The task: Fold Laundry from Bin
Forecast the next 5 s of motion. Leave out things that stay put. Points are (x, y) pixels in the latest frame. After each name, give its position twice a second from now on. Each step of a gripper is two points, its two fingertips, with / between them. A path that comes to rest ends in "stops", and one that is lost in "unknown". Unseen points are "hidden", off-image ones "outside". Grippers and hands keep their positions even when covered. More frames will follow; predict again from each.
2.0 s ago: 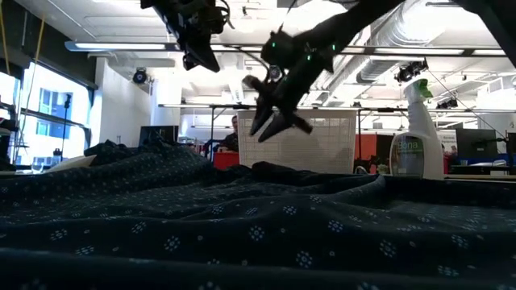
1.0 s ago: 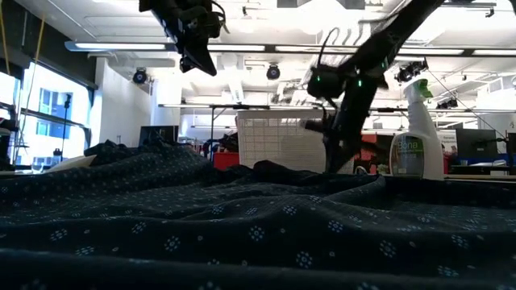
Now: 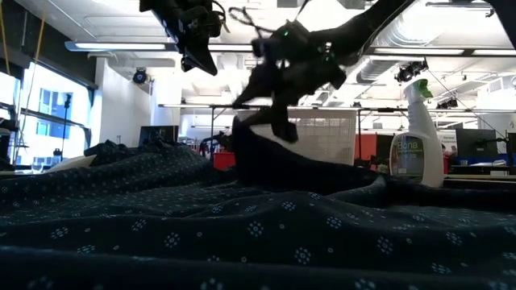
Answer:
robot's left gripper: (216, 74)/(216, 74) (218, 72)/(218, 72) (220, 69)/(220, 69) (223, 66)/(223, 66) (223, 66)/(223, 66) (213, 74)/(213, 74) (215, 71)/(215, 71) (281, 96)/(285, 90) (283, 164)/(290, 162) (262, 164)/(262, 164) (252, 146)/(252, 146)
robot's right gripper: (234, 107)/(239, 123) (279, 52)/(286, 71) (276, 86)/(289, 104) (306, 174)/(323, 180) (278, 150)/(280, 151) (231, 131)/(233, 135) (274, 49)/(279, 72) (356, 36)/(363, 52) (390, 50)/(392, 67) (390, 50)/(391, 66) (392, 55)/(393, 70)

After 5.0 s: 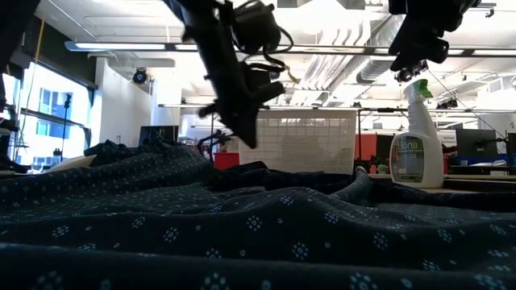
robot's left gripper: (252, 146)/(252, 146) (266, 165)/(270, 164) (247, 160)/(247, 161) (209, 136)/(209, 136) (165, 152)/(176, 150) (229, 141)/(240, 135) (234, 174)/(245, 171) (247, 171)/(247, 171) (284, 89)/(284, 89) (237, 108)/(237, 108) (231, 111)/(231, 111)
robot's right gripper: (392, 55)/(393, 70) (390, 53)/(392, 68) (389, 52)/(391, 68) (390, 52)/(392, 67) (390, 52)/(391, 67) (383, 46)/(384, 62) (381, 43)/(383, 60) (381, 44)/(383, 60) (386, 41)/(387, 60) (415, 54)/(418, 73) outside

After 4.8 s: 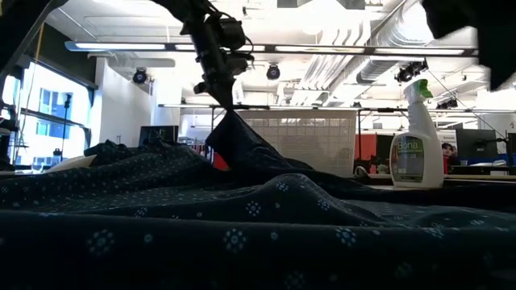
dark blue patterned shirt: (250, 216) (250, 216) (255, 215) (278, 206) (269, 217) (266, 220) (266, 220) (266, 220) (267, 219) (271, 215) (275, 210)
robot's left gripper: (230, 111)/(230, 111) (232, 110)/(232, 110) (257, 97)/(257, 97) (326, 70)/(326, 70) (298, 81)/(298, 80) (317, 139)/(323, 134) (326, 155)/(334, 149) (332, 170)/(333, 176) (326, 176)/(326, 177) (310, 115)/(310, 115) (231, 125)/(231, 125)
robot's right gripper: (482, 66)/(491, 89) outside outside outside outside outside outside outside outside outside outside

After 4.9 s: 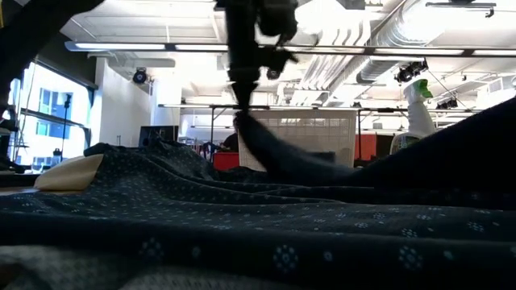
dark blue patterned shirt: (276, 209) (274, 212) (272, 213) (274, 213) (275, 210) (275, 208) (274, 205) (281, 202) (291, 195) (308, 179) (297, 183)
robot's left gripper: (248, 116)/(248, 116) (169, 147)/(169, 147) (250, 120)/(257, 116) (253, 167)/(261, 166) (269, 153)/(269, 153) (248, 114)/(248, 114) (244, 119)/(244, 119) (246, 119)/(246, 119) (255, 107)/(255, 107) (279, 54)/(279, 54) (295, 72)/(295, 72)
robot's right gripper: outside outside outside outside outside outside outside (415, 157)/(452, 178) (502, 161)/(506, 162) outside outside

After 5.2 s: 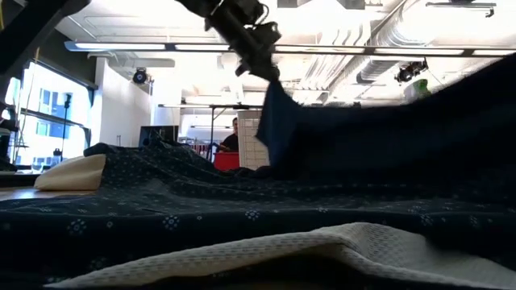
dark blue patterned shirt: (297, 181) (305, 182) (293, 193) (284, 195) (287, 190) (282, 196) (274, 201) (272, 202) (272, 202) (269, 202) (256, 209)
robot's left gripper: (278, 82)/(278, 82) (218, 132)/(218, 132) (193, 143)/(193, 143) (210, 115)/(210, 115) (198, 119)/(198, 119) (183, 128)/(183, 128) (168, 127)/(168, 127) (242, 106)/(247, 103) (245, 166)/(248, 167) (246, 130)/(246, 130) (216, 134)/(216, 134)
robot's right gripper: outside outside outside outside outside (373, 102)/(373, 102) (395, 91)/(424, 129) outside/(461, 35) outside/(442, 33) outside/(467, 51) (404, 110)/(453, 152)

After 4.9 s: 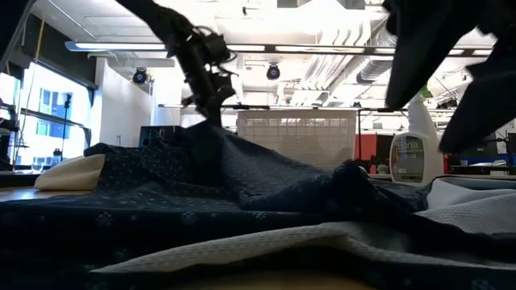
dark blue patterned shirt: (256, 209) (256, 210) (280, 215) (270, 204) (266, 203) (266, 205) (283, 213) (290, 217) (290, 217) (282, 222) (262, 219)
robot's left gripper: (221, 127)/(221, 127) (212, 139)/(212, 139) (227, 136)/(227, 136) (247, 126)/(253, 122) (270, 163)/(278, 159) (274, 146)/(274, 146) (273, 158)/(280, 154) (280, 161)/(281, 160) (257, 149)/(257, 149) (260, 153)/(260, 153) (262, 153)/(262, 153)
robot's right gripper: (405, 105)/(453, 145) (372, 120)/(394, 136) outside outside (504, 154)/(504, 154) outside outside outside outside (514, 87)/(514, 87) outside

